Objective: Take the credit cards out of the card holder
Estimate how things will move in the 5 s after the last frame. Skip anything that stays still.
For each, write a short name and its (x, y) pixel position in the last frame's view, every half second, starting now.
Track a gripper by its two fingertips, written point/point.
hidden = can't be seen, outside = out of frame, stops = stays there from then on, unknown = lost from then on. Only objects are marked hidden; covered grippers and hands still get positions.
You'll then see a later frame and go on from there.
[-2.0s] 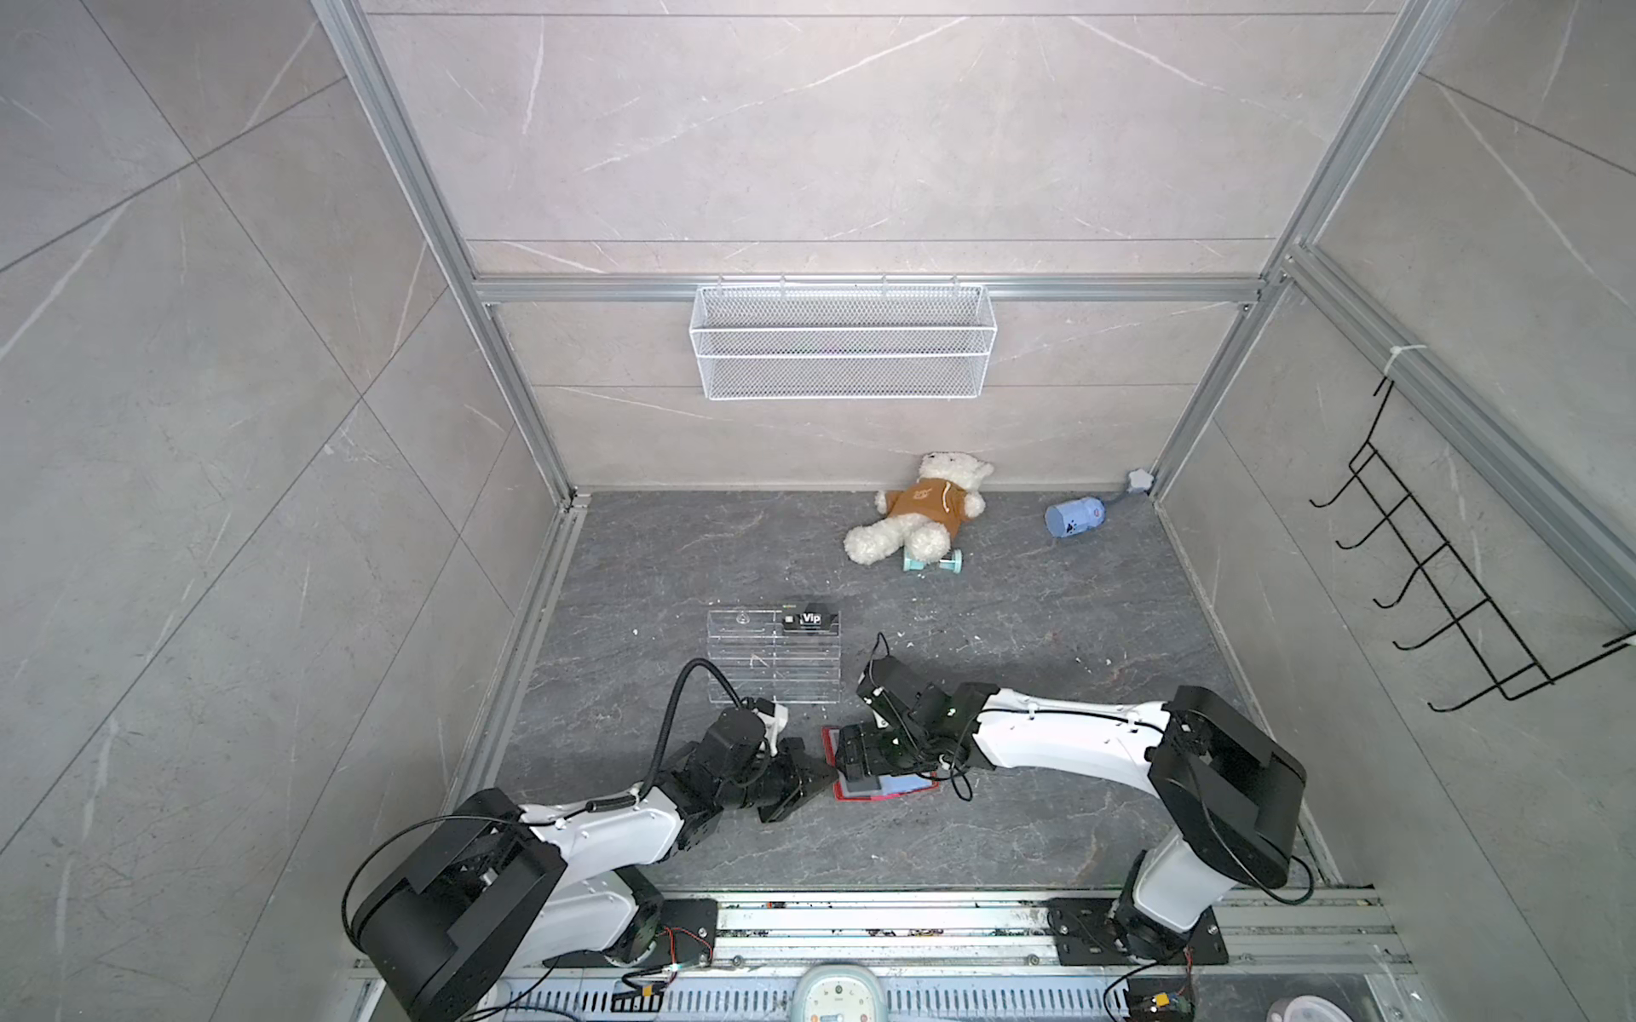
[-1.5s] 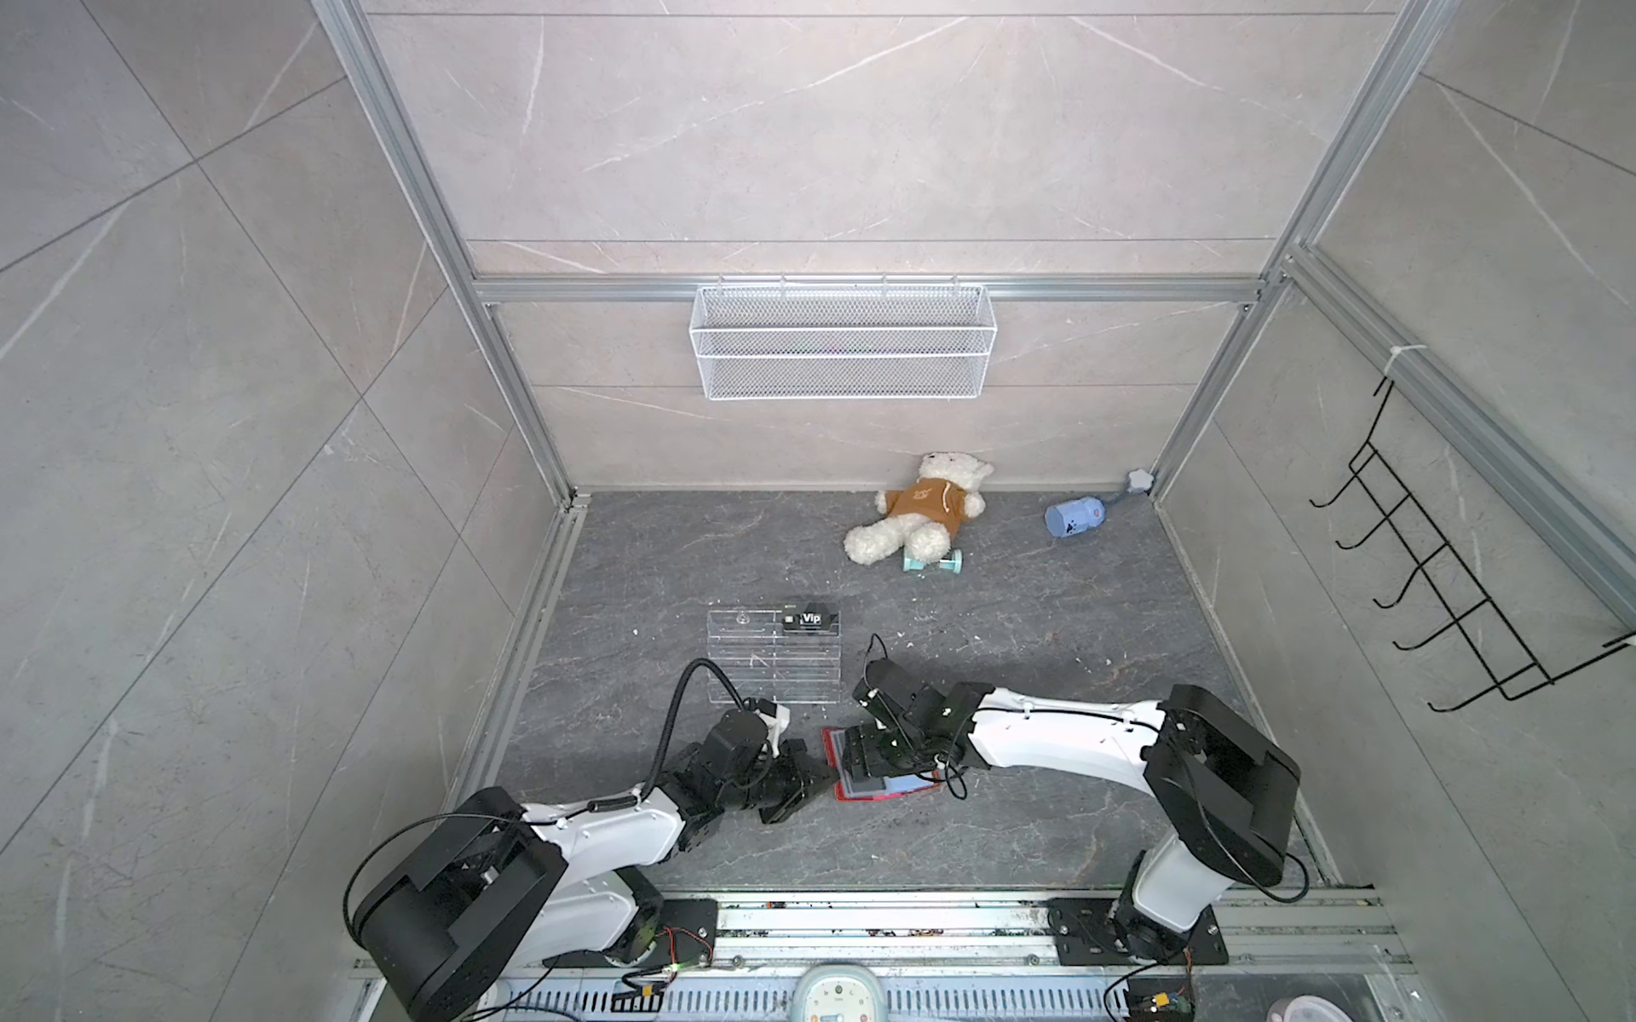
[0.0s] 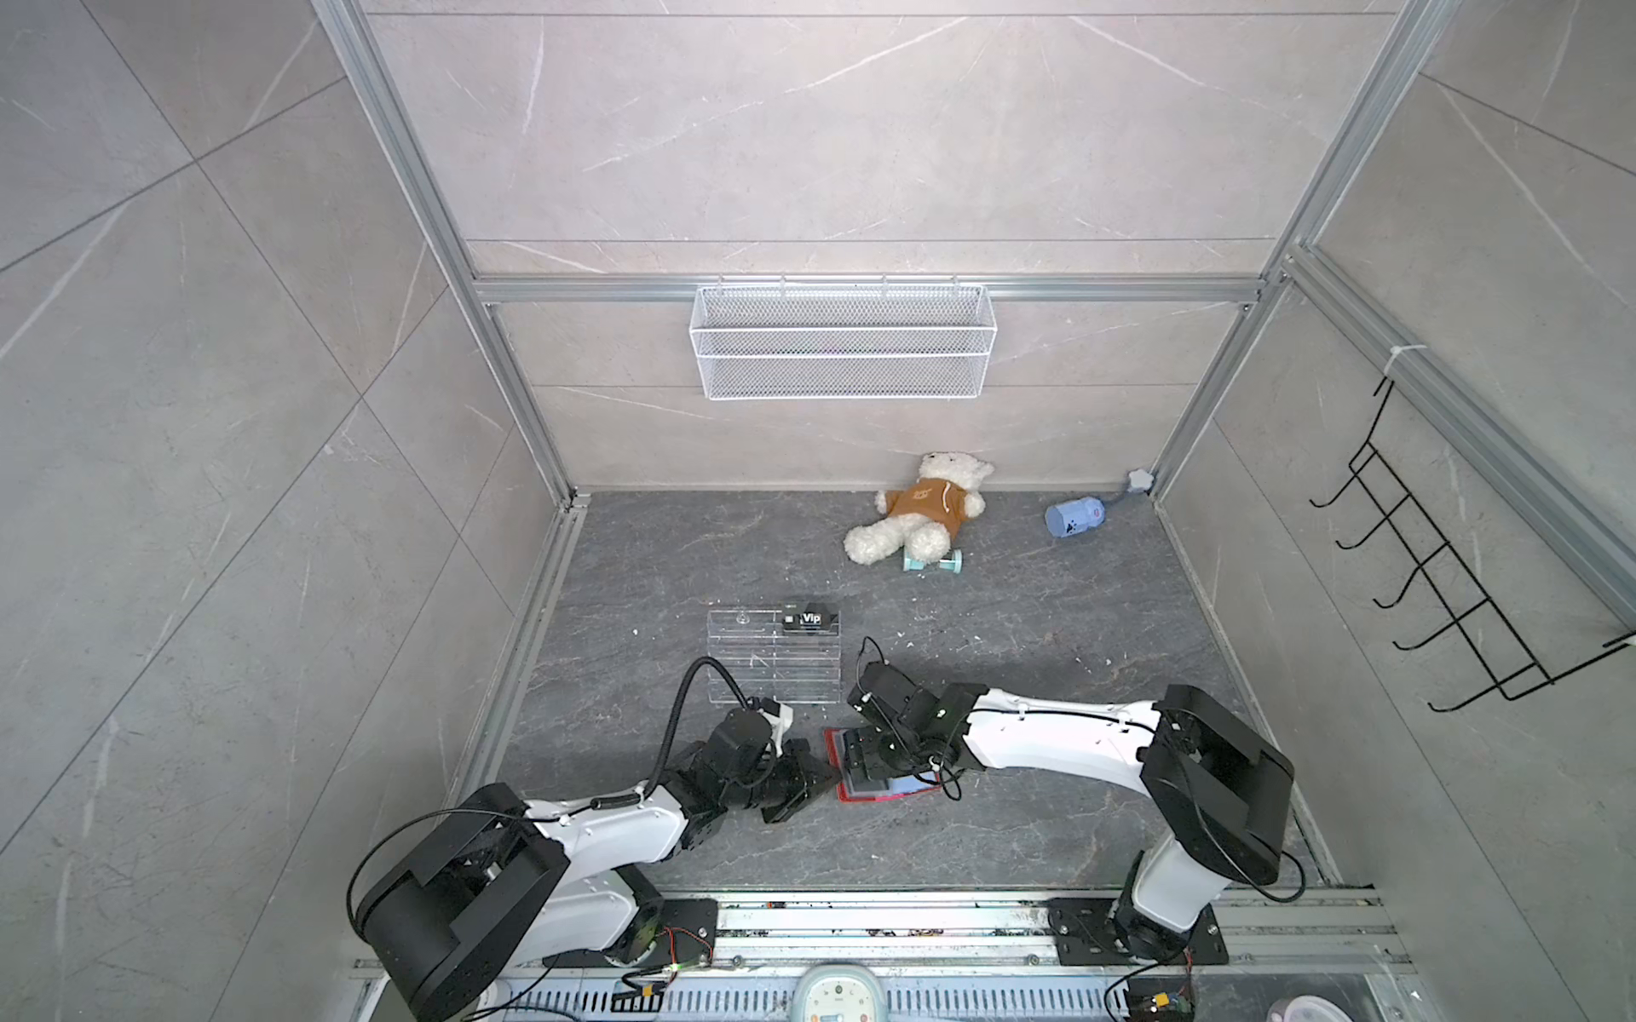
robot's left gripper: (839, 778)/(840, 777) (839, 778)/(840, 777) (839, 777)/(840, 776) (837, 779)/(838, 778) (834, 782)/(835, 782) (826, 791)/(832, 786) (803, 769)/(831, 753) (850, 772)/(872, 759) (867, 776)/(881, 765) stops
robot's right gripper: (848, 764)/(897, 754) (850, 763)/(901, 753) (855, 762)/(910, 752) (863, 762)/(917, 754) (866, 761)/(916, 756) (875, 755)/(925, 753) (907, 745)/(934, 747) (917, 759)/(920, 760) (913, 759)/(915, 759) stops

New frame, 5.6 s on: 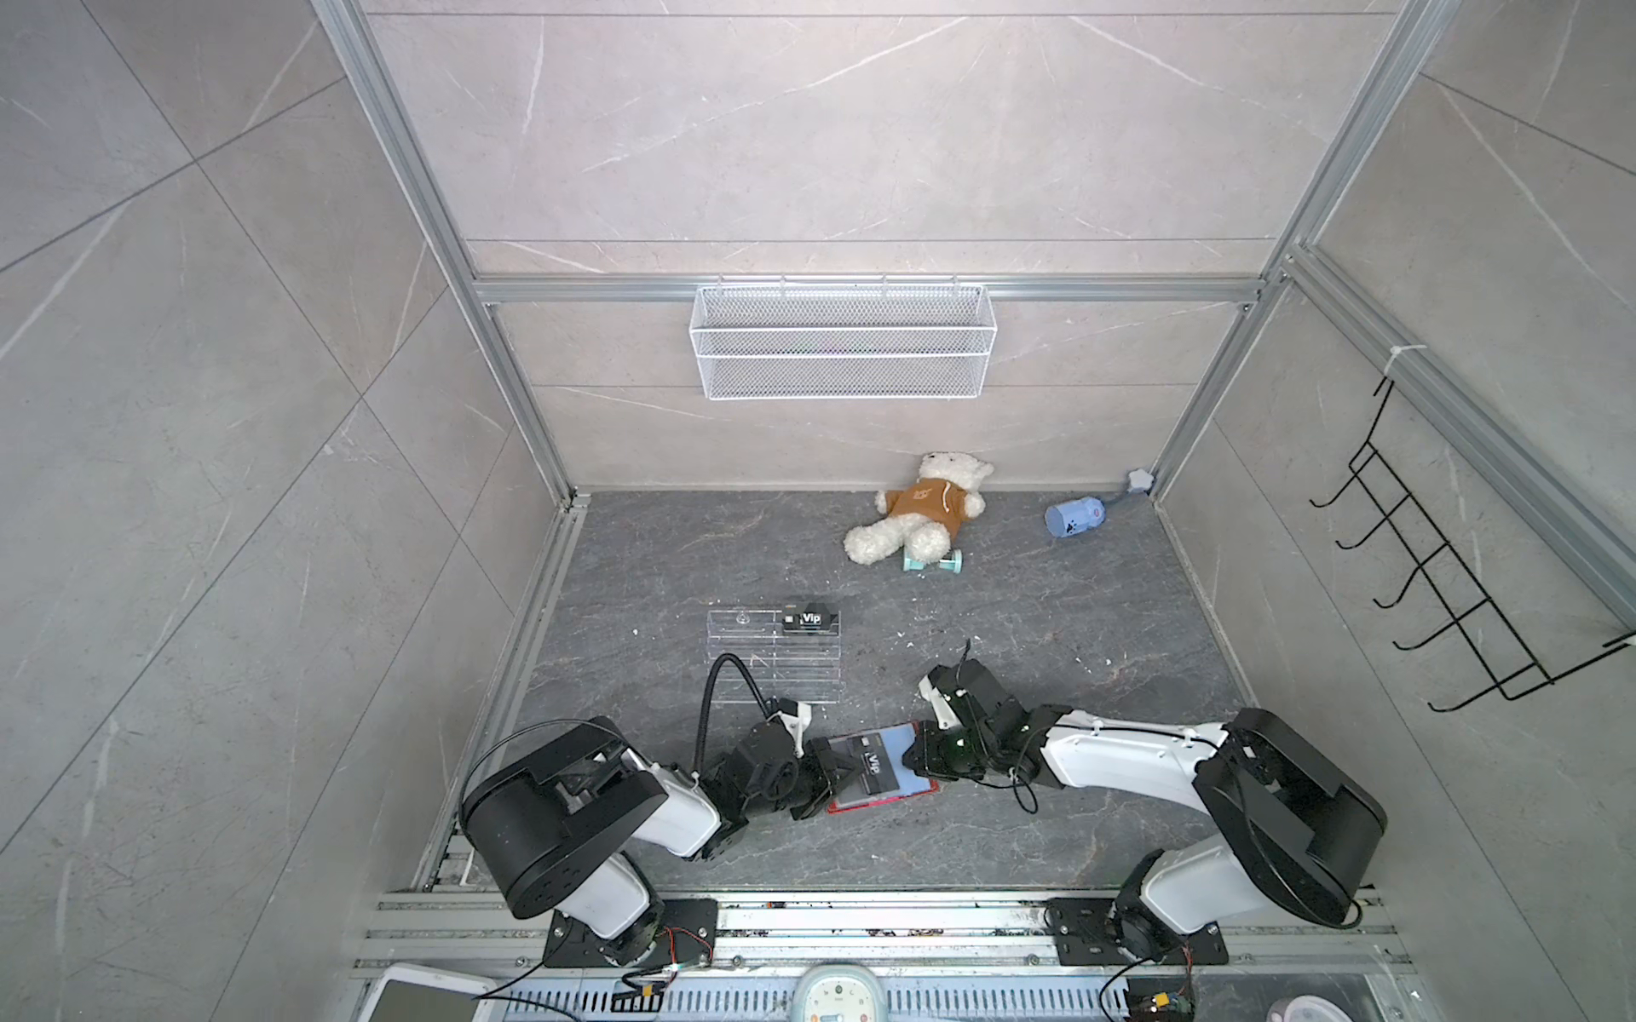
black credit card: (867, 764) (863, 764) (848, 754) (829, 738) (823, 713) (832, 649) (837, 631) (842, 629) (847, 627) (852, 620) (857, 615)
robot's left gripper: (861, 768)/(862, 767) (860, 769)/(867, 761) (852, 763)/(852, 762) (823, 735)/(824, 734) (818, 715)/(819, 714) (827, 650)/(827, 649) (836, 633)/(837, 632) (836, 628)/(836, 628) (845, 631)/(846, 630) stops
robot's right gripper: (904, 761)/(906, 762) (903, 762)/(906, 762) (905, 763)/(908, 763) (903, 748)/(912, 750) (902, 709)/(944, 717) (935, 657)/(977, 666) (923, 648)/(956, 661) (903, 644)/(921, 660) (892, 639)/(899, 653) (872, 648)/(877, 658) (871, 642)/(874, 650)

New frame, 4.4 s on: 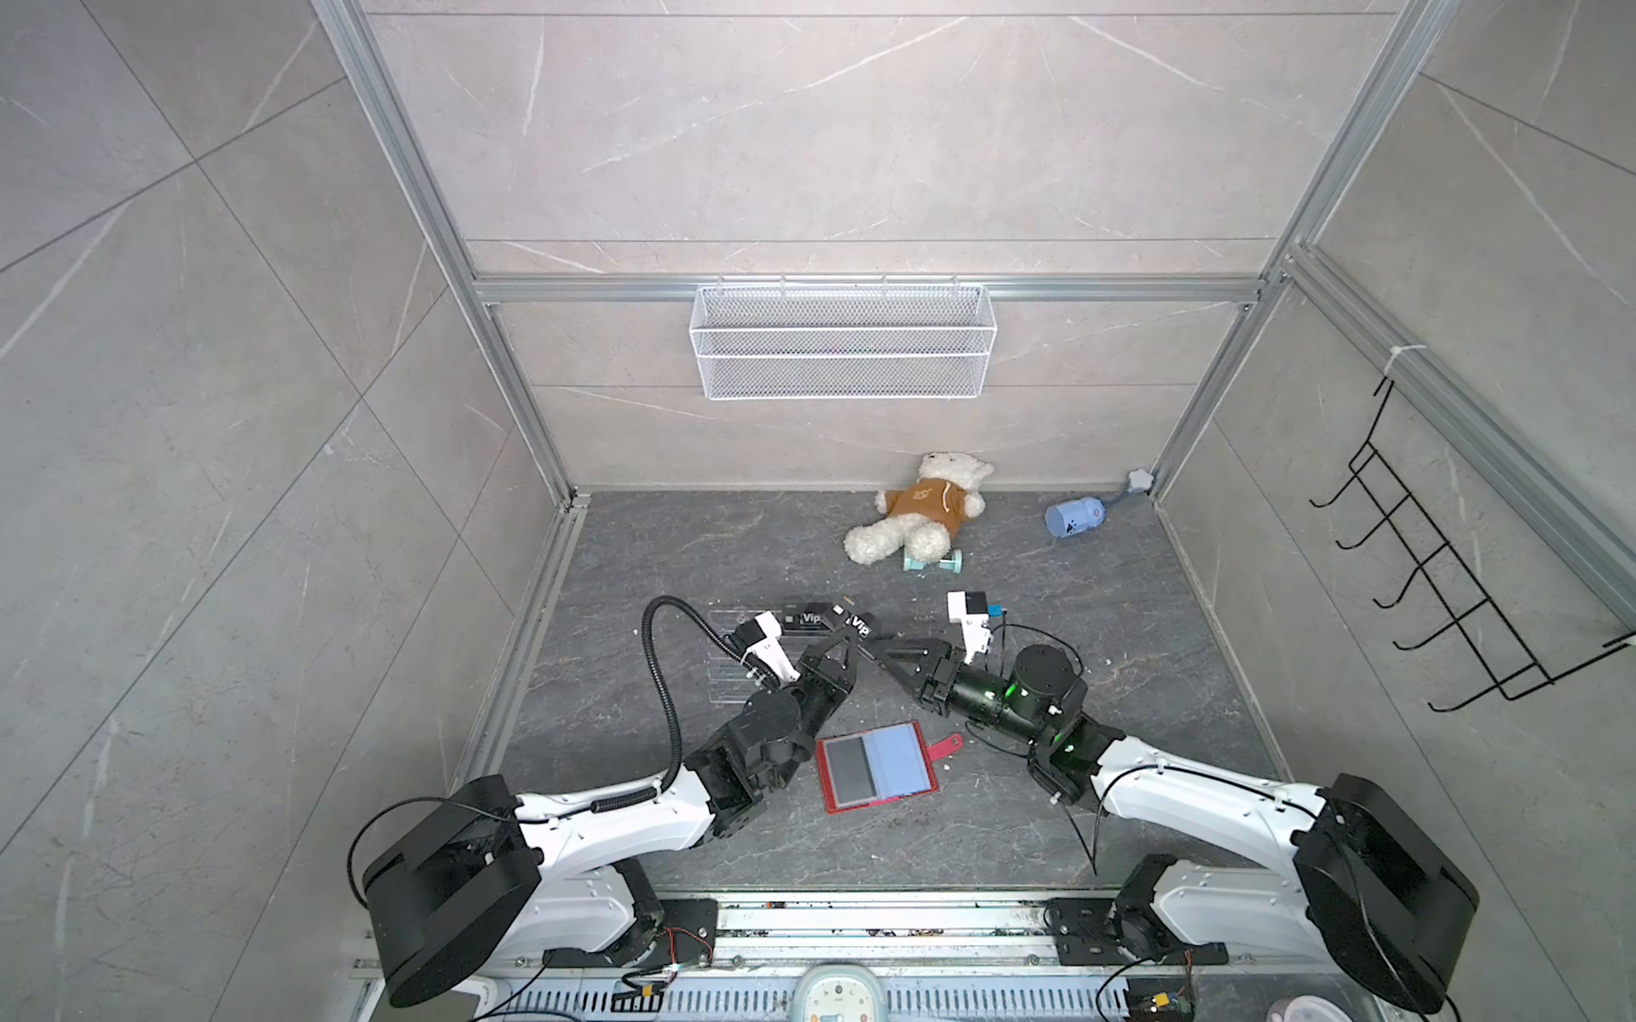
black credit card: (851, 621) (856, 616) (859, 613) (859, 613) (859, 611) (867, 613) (877, 629) (895, 645) (909, 664) (914, 686) (915, 702)
robot's left gripper: (854, 630)/(854, 629) (857, 627)/(858, 626) (857, 623)/(857, 622) (857, 621)/(857, 620) (856, 636)/(867, 620) (833, 619)/(856, 601) (802, 622)/(847, 610) (796, 627)/(854, 645) (833, 650)/(878, 698) (857, 653)/(883, 702) (882, 670)/(896, 721)
robot's right gripper: (875, 647)/(880, 658) (872, 644)/(874, 652) (870, 636)/(871, 641) (872, 635)/(872, 636) (872, 634)/(872, 635) (883, 635)/(883, 636) (896, 653)/(897, 653) (918, 660)/(920, 659) (935, 682)/(936, 681) (938, 701)/(939, 698) (931, 720)/(932, 717)

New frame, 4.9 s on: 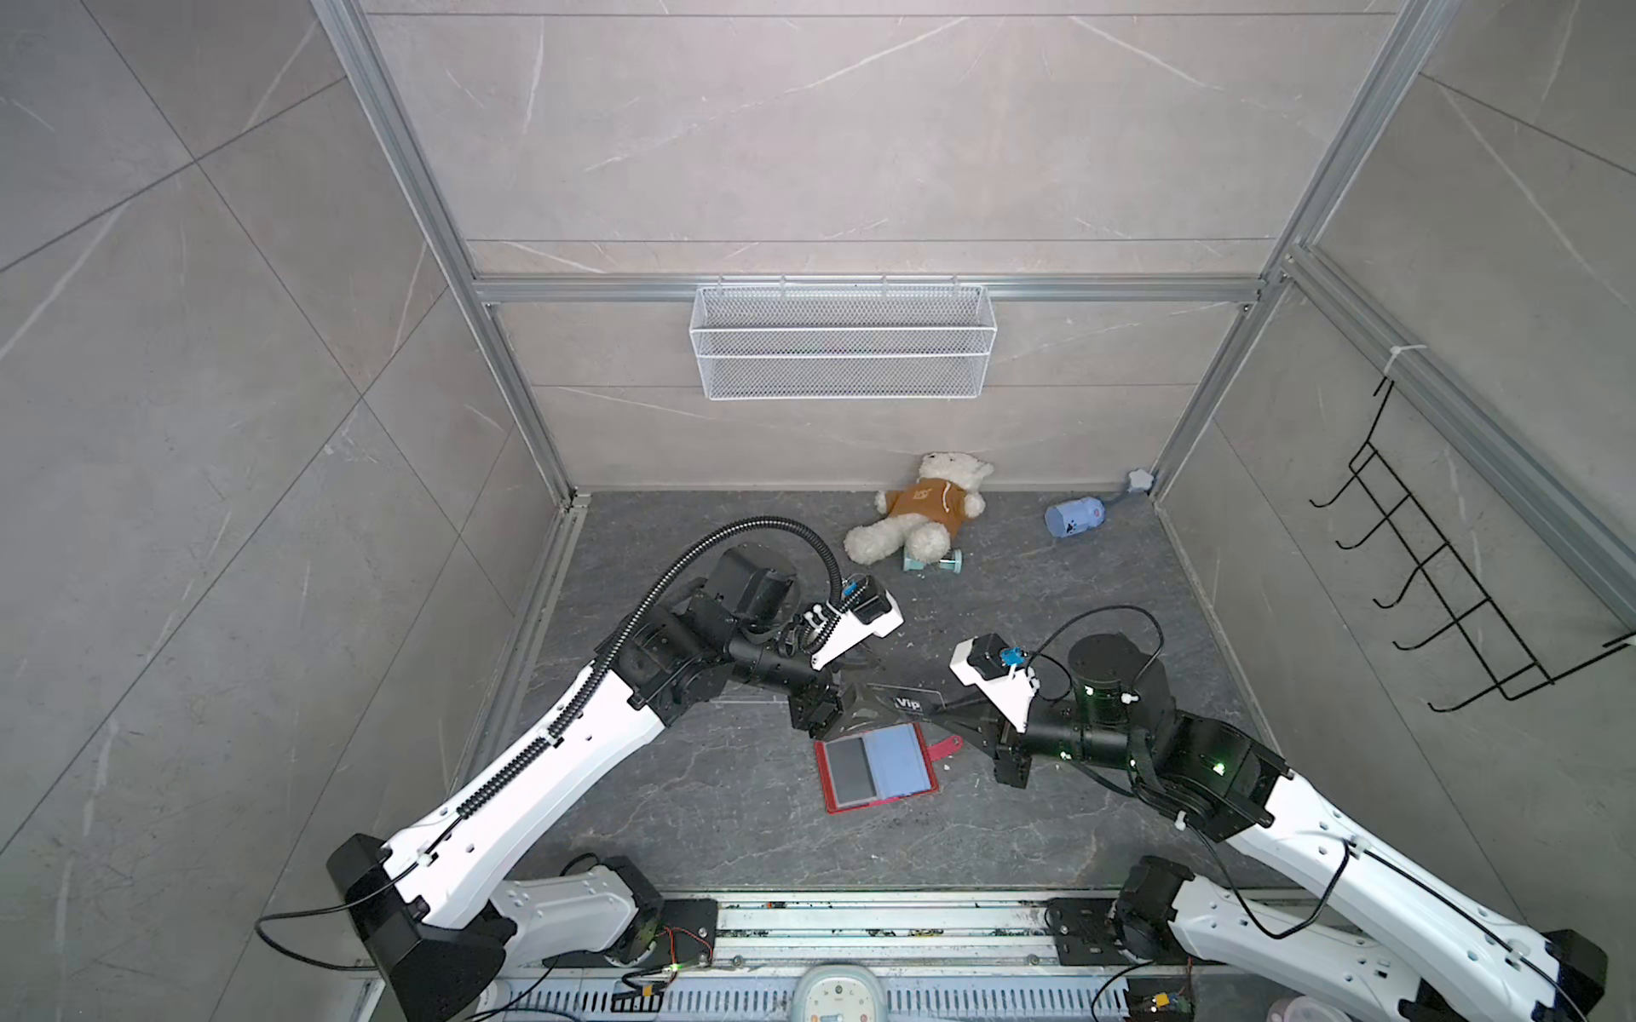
black credit card: (915, 700) (912, 709) (909, 716) (905, 721) (901, 726) (891, 719) (869, 699) (846, 664) (828, 621) (817, 616) (810, 616)
robot's left gripper: (880, 666)/(896, 718) (890, 684)/(895, 732) (898, 697)/(899, 728) (899, 713)/(899, 724) (899, 722)/(899, 724) (891, 718)/(891, 720) (864, 698)/(864, 699) (837, 657)/(837, 659) (830, 617)/(830, 619) (817, 608)/(818, 609) (813, 607)/(813, 608)
robot's right gripper: (932, 717)/(933, 714) (928, 727)/(929, 724) (924, 733)/(925, 730) (921, 736)/(922, 733) (919, 739)/(922, 730) (912, 739)/(949, 675) (922, 724)/(967, 663) (921, 723)/(967, 665) (912, 730)/(957, 673) (903, 732)/(947, 676) (898, 733)/(942, 677)

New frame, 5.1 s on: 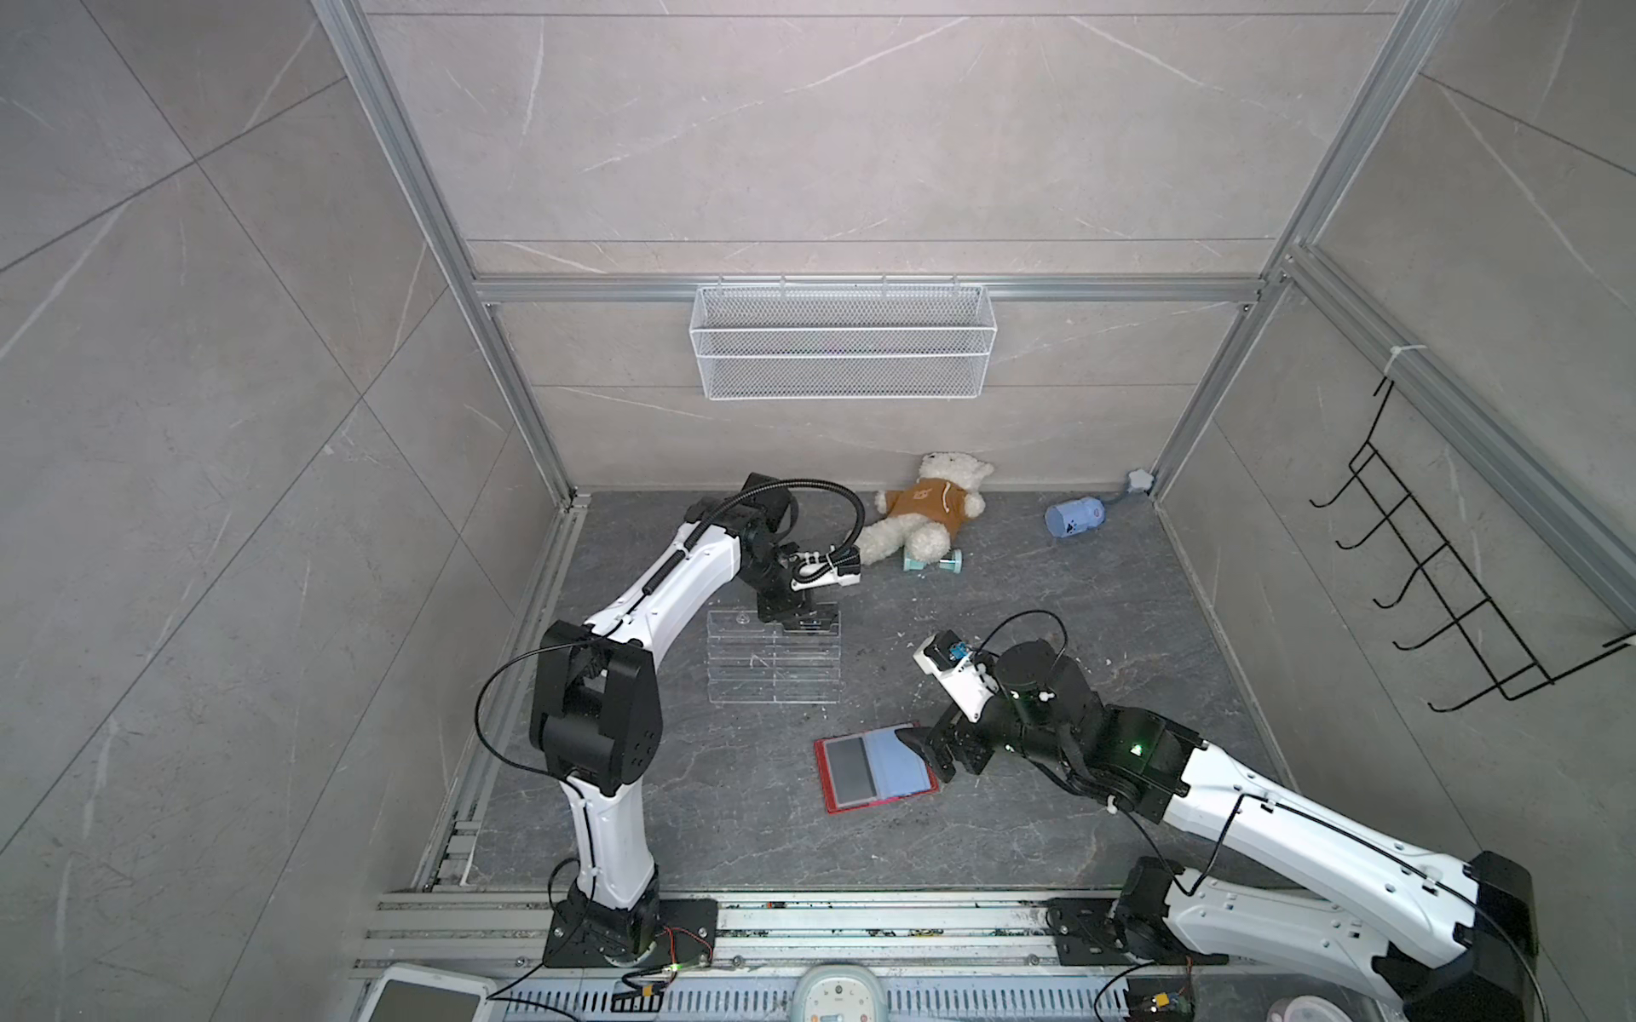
robot's left gripper: (812, 608)/(813, 609) (812, 610)/(812, 611) (816, 612)/(816, 614) (817, 607)/(818, 615) (815, 605)/(817, 614) (813, 561)/(818, 588) (803, 519)/(823, 566) (800, 524)/(841, 597) (778, 591)/(829, 634) (786, 682)/(830, 690) (798, 755)/(833, 742)
robot's right gripper: (898, 733)/(941, 677) (897, 734)/(940, 678) (894, 737)/(937, 682) (894, 739)/(935, 683) (893, 740)/(934, 684) (893, 738)/(934, 681) (899, 732)/(943, 676) (920, 721)/(971, 672) (931, 710)/(987, 670) (926, 708)/(984, 679) (918, 711)/(972, 693)

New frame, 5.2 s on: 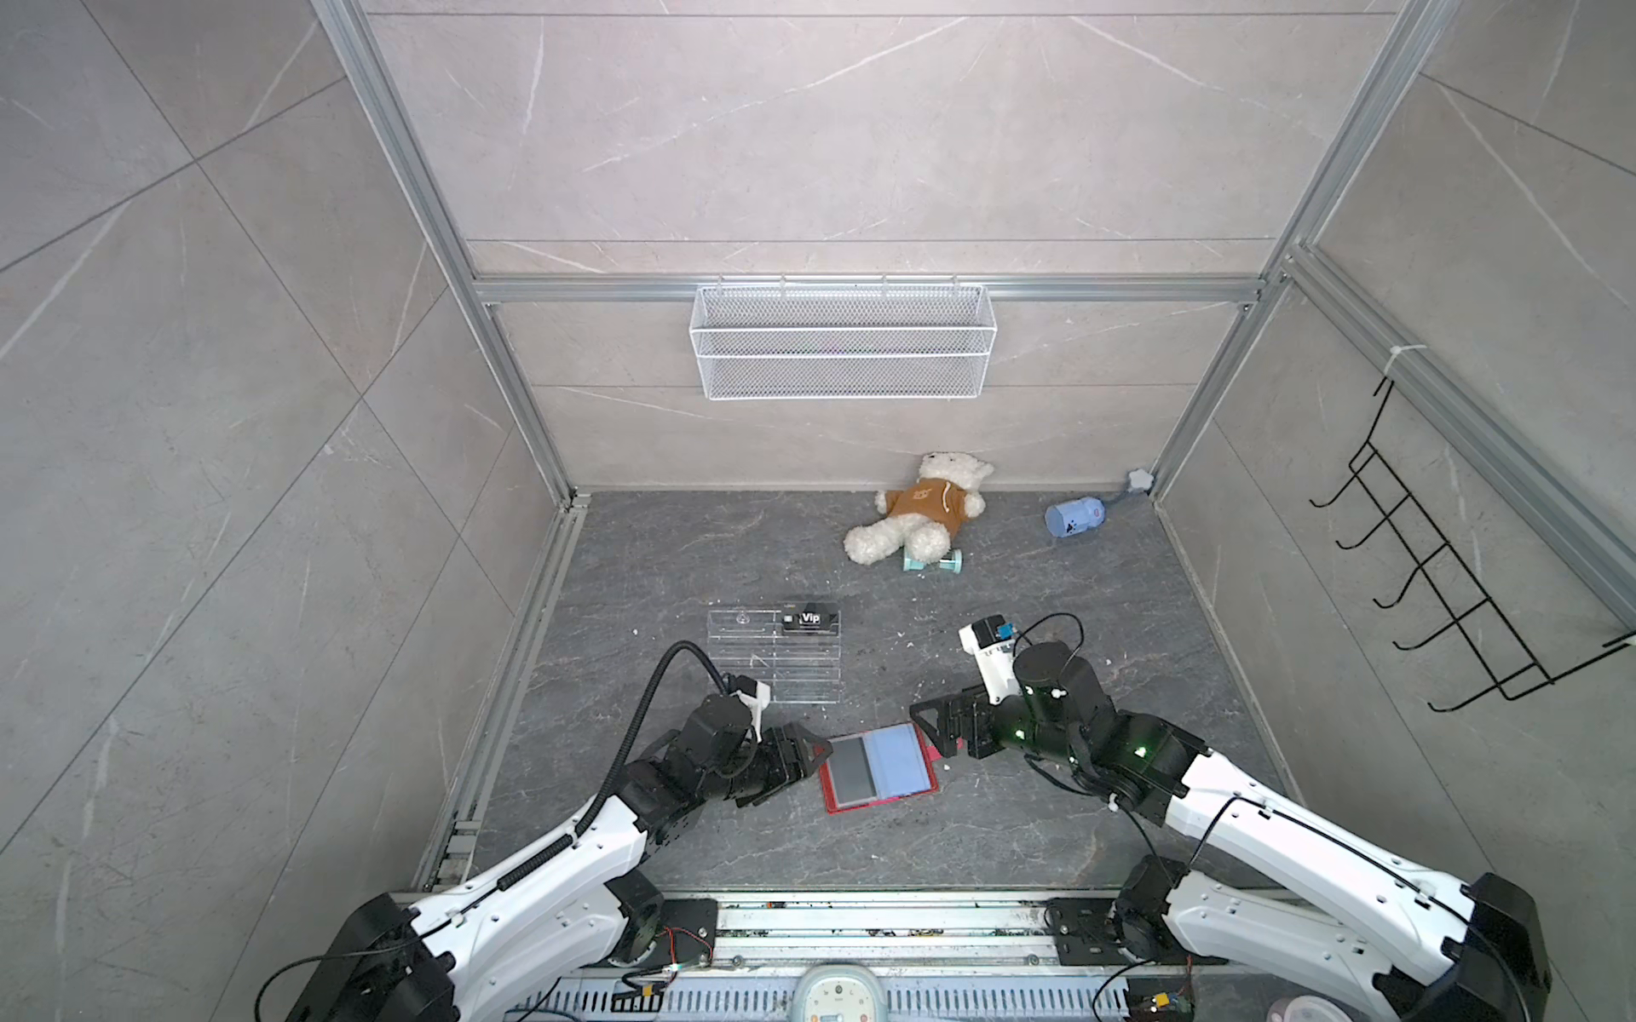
robot's left gripper: (798, 766)/(830, 748) (803, 784)/(827, 761) (814, 783)/(829, 766) (824, 778)/(832, 769) (829, 772)/(832, 769) (832, 770)/(833, 769) (835, 768)/(839, 764) stops
robot's right gripper: (912, 711)/(962, 695) (896, 726)/(935, 717) (883, 740)/(911, 738) (883, 746)/(904, 746) (884, 753)/(901, 754) (885, 761)/(902, 761) (881, 760)/(897, 761) (879, 759)/(895, 760) (880, 760)/(895, 761) (871, 758)/(899, 759) (857, 762)/(910, 760)

